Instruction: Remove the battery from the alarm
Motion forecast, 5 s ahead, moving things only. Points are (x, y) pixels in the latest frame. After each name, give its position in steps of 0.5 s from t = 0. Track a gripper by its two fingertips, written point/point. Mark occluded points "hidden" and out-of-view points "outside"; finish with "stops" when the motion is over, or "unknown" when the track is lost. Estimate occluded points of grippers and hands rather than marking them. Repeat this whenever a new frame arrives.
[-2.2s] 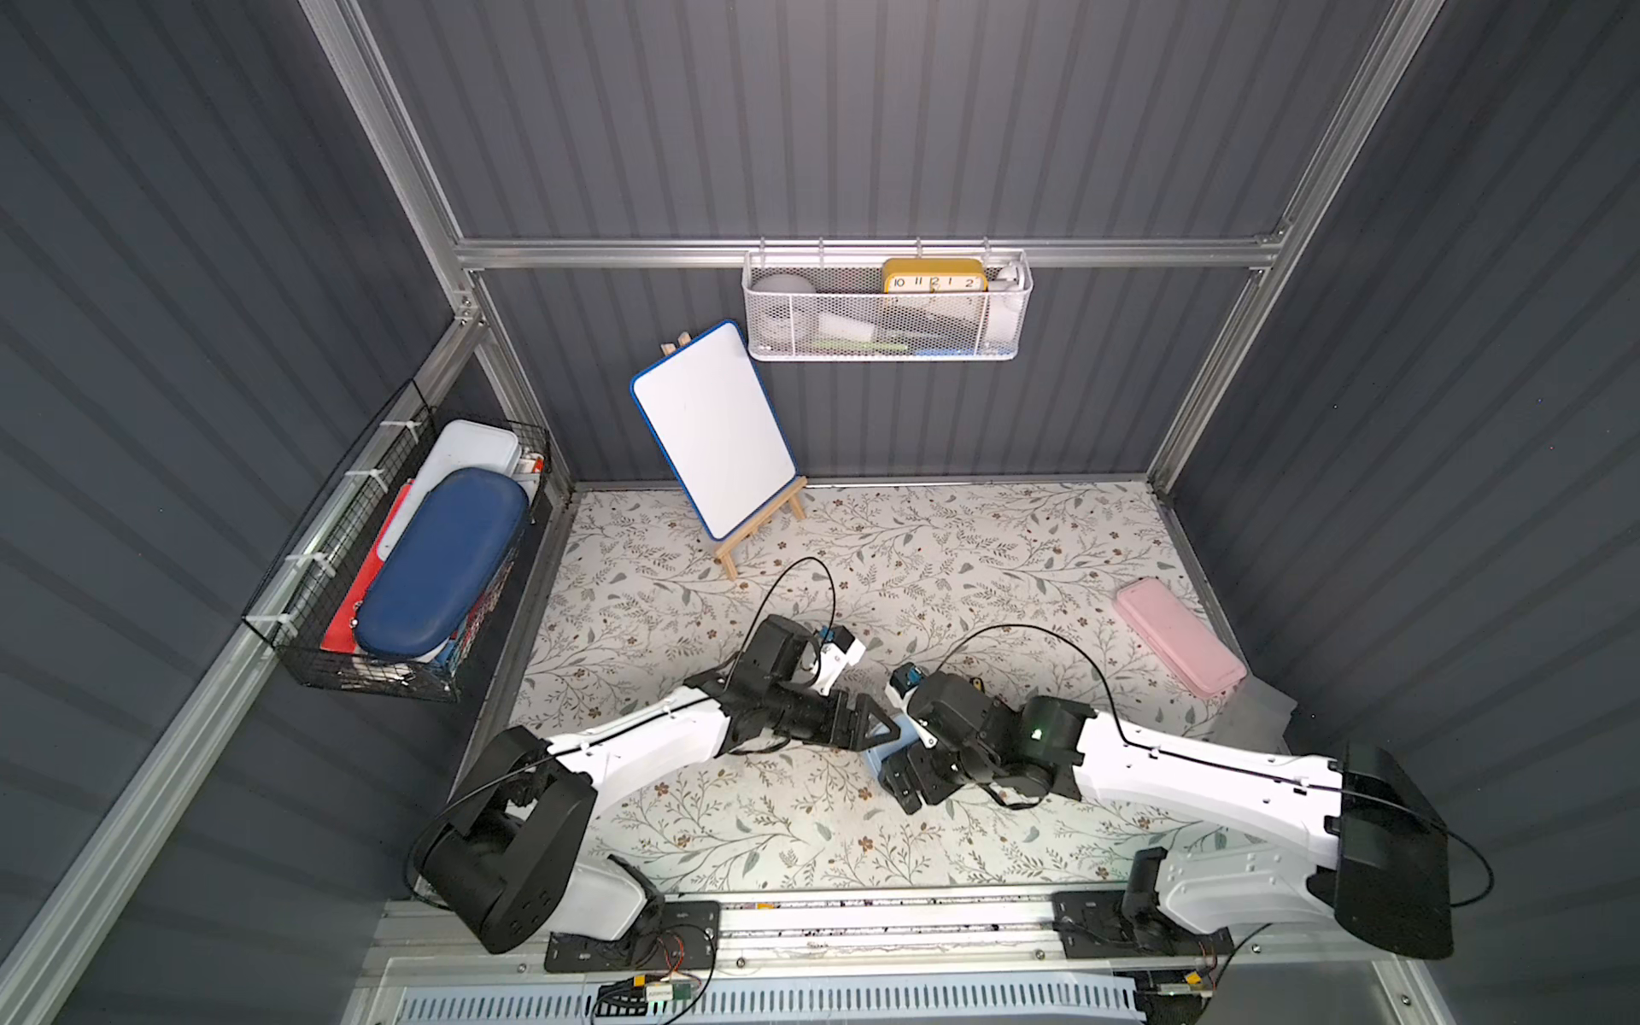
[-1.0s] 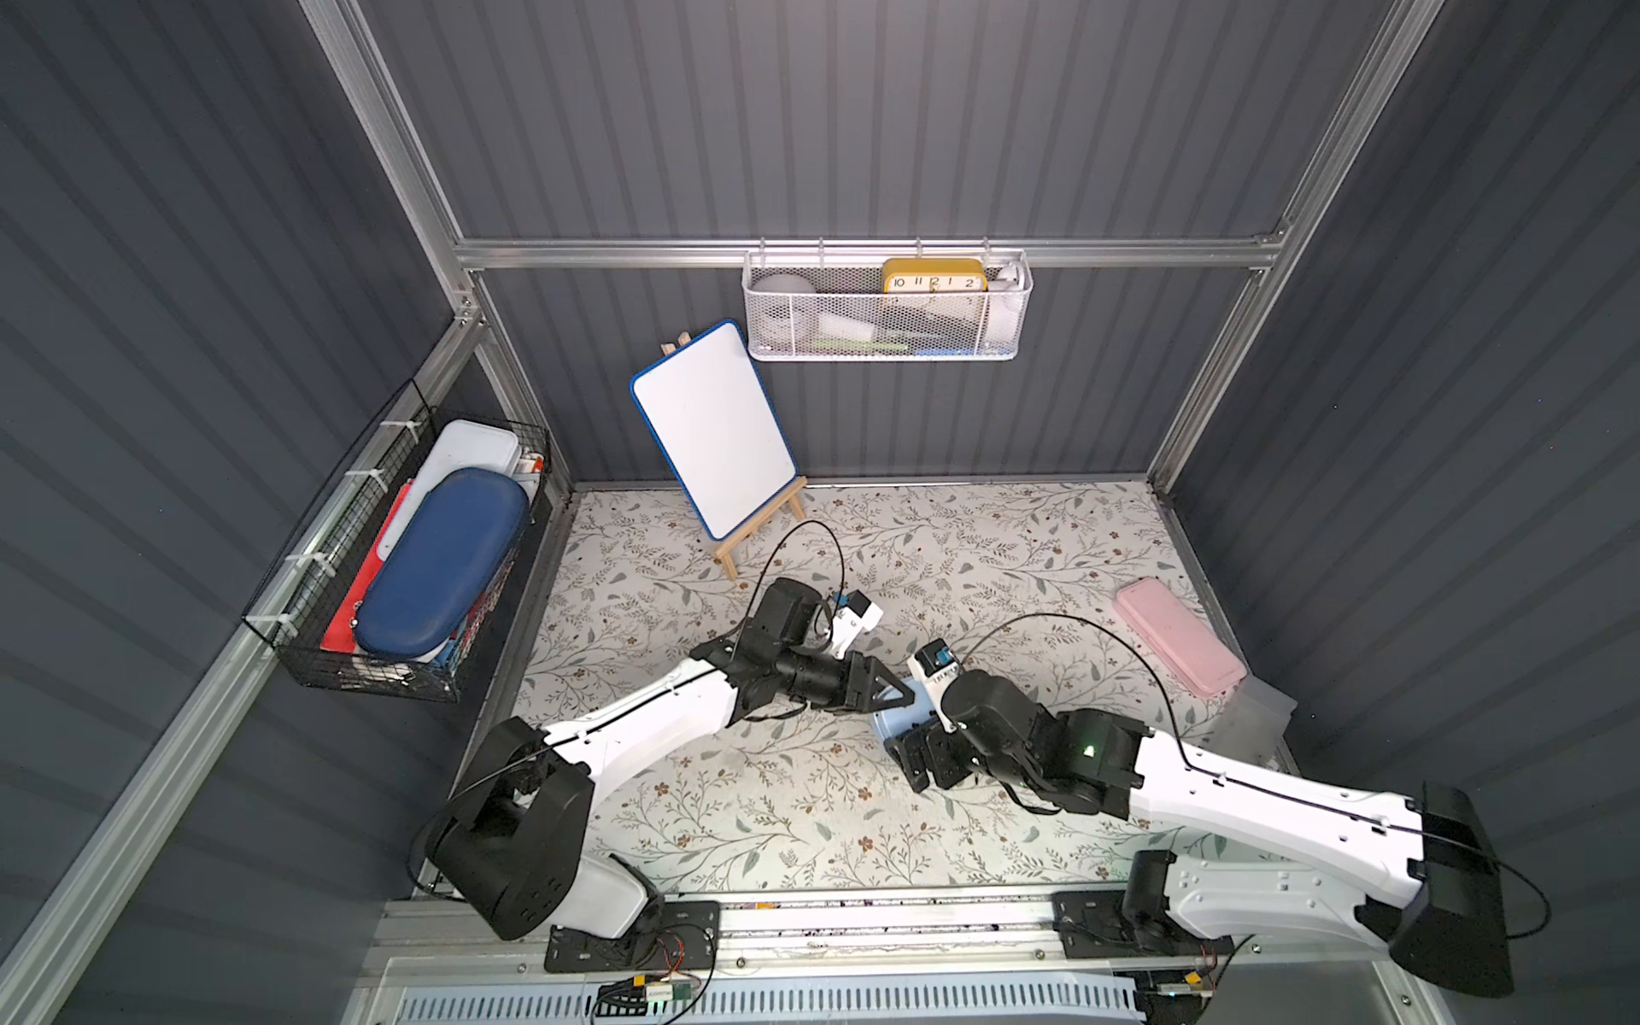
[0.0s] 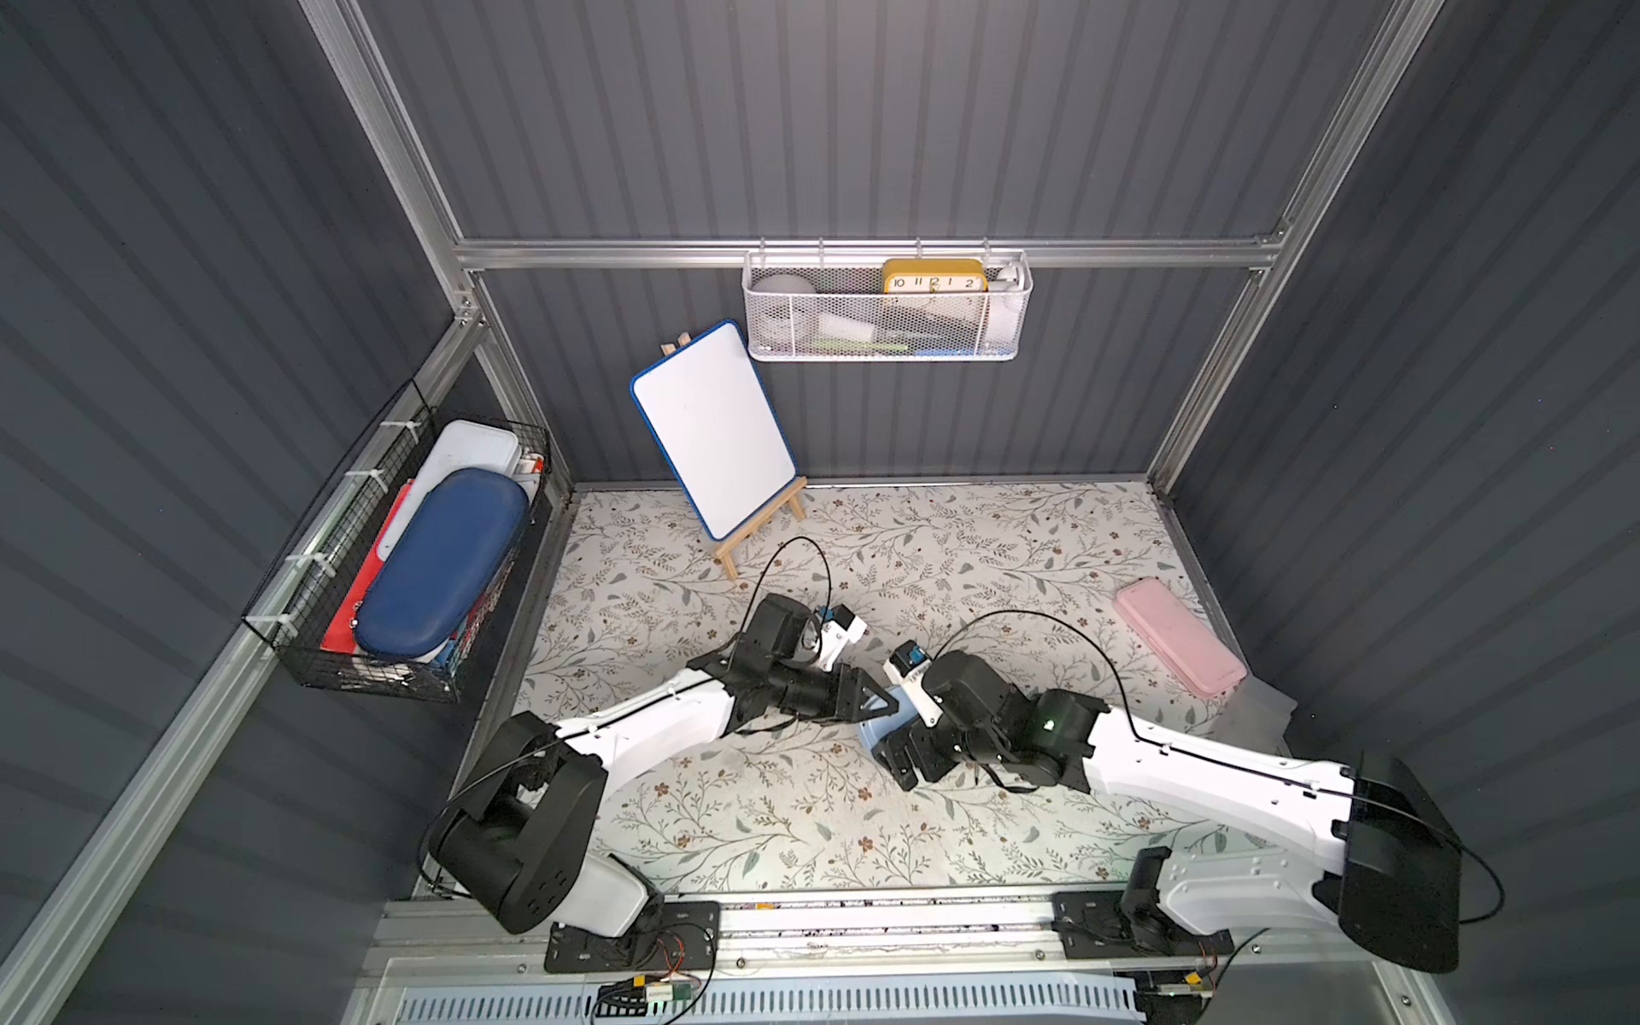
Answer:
light blue alarm clock: (889, 728) (887, 738) (880, 705) (874, 686) (870, 683) (869, 685) (876, 679) (887, 678) (900, 672) (911, 679) (911, 690)
left gripper: (889, 715)/(899, 702) (884, 723)/(894, 707) (874, 686)/(886, 671) (863, 668)/(877, 652) (854, 668)/(870, 652) (852, 670)/(867, 655) (855, 669)/(869, 654) (858, 673)/(869, 658) (858, 670)/(867, 651) (849, 662)/(839, 635) (838, 659)/(810, 626)
right gripper: (876, 746)/(905, 787) (876, 735)/(912, 771) (871, 739)/(900, 784) (882, 718)/(910, 763) (893, 690)/(925, 731) (880, 691)/(913, 732) (885, 688)/(918, 729) (894, 686)/(925, 727) (908, 682)/(937, 723) (917, 684)/(938, 716) (915, 689)/(928, 711)

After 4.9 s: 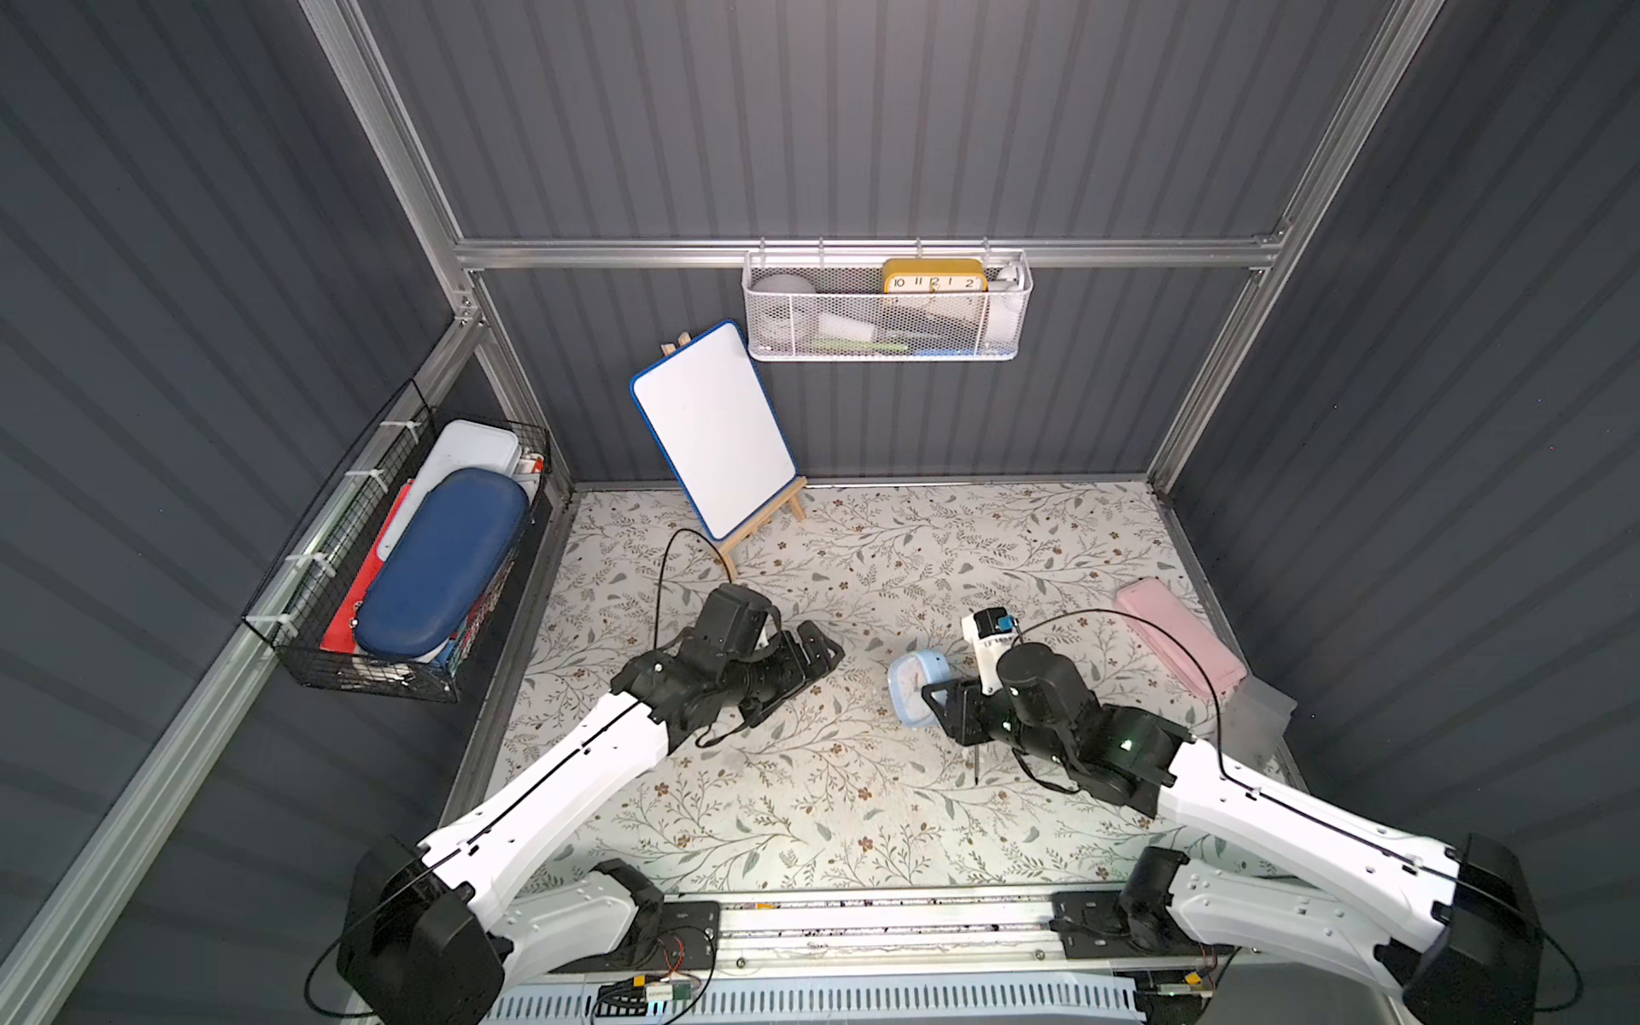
light blue alarm clock: (920, 687) (876, 705) (866, 692) stops
left gripper: (840, 656)/(812, 623) (830, 669)/(799, 638) (828, 666)/(797, 638) (826, 666)/(792, 641) (822, 666)/(784, 644) (815, 667)/(772, 648) (817, 665)/(772, 648) (807, 642)/(775, 616) (759, 617)/(749, 569) (708, 644)/(700, 599) (702, 635)/(692, 584)
right gripper: (922, 687)/(935, 710) (884, 697)/(899, 717) (874, 682)/(892, 705) (875, 683)/(893, 706) (874, 684)/(892, 707) (873, 692)/(891, 714) (884, 704)/(902, 724) (941, 670)/(950, 696) (1038, 609)/(1029, 647) (1052, 624)/(1044, 658) (1058, 610)/(1048, 643)

